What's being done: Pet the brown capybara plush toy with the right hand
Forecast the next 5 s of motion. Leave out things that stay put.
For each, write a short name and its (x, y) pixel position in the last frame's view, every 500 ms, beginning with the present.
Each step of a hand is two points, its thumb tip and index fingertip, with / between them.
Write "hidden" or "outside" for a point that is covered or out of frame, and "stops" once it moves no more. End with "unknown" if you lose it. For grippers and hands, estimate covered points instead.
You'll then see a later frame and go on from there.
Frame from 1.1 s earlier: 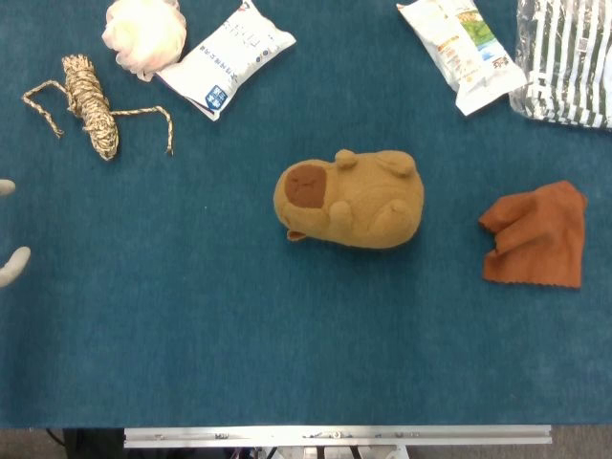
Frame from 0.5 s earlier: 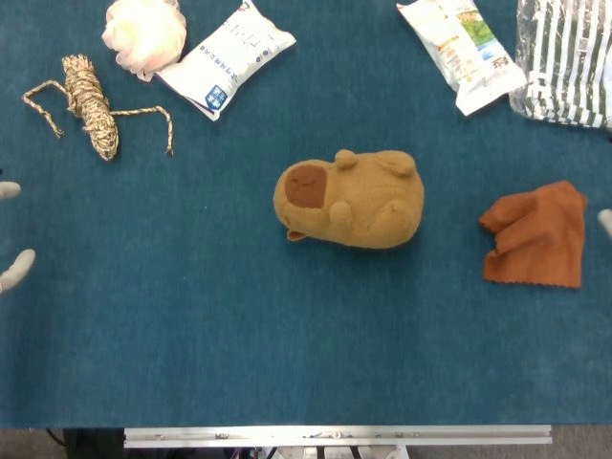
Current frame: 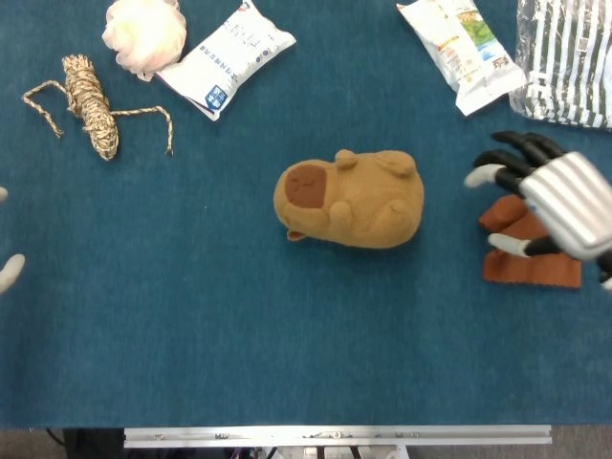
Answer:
brown capybara plush toy: (352, 200) (352, 200) (352, 200) (355, 205) (361, 200) (361, 202) (362, 208) (364, 212) (367, 214) stops
left robot hand: (21, 258)/(5, 194) (11, 259)/(1, 196) (2, 259)/(0, 196) (0, 259)/(0, 196) (4, 259)/(0, 196) (2, 260)/(0, 196) (1, 261)/(0, 198) (0, 262)/(0, 199) (0, 263)/(0, 200) (0, 262)/(0, 199) (0, 257)/(0, 194)
right robot hand: (491, 239)/(468, 183) (441, 233)/(416, 190) (403, 230)/(381, 200) (398, 228)/(391, 214) (405, 220)/(367, 169) (420, 224)/(392, 191) (419, 226)/(403, 208) (417, 228)/(407, 217) (418, 228)/(409, 219) (418, 224)/(380, 176) (526, 203)/(501, 132)

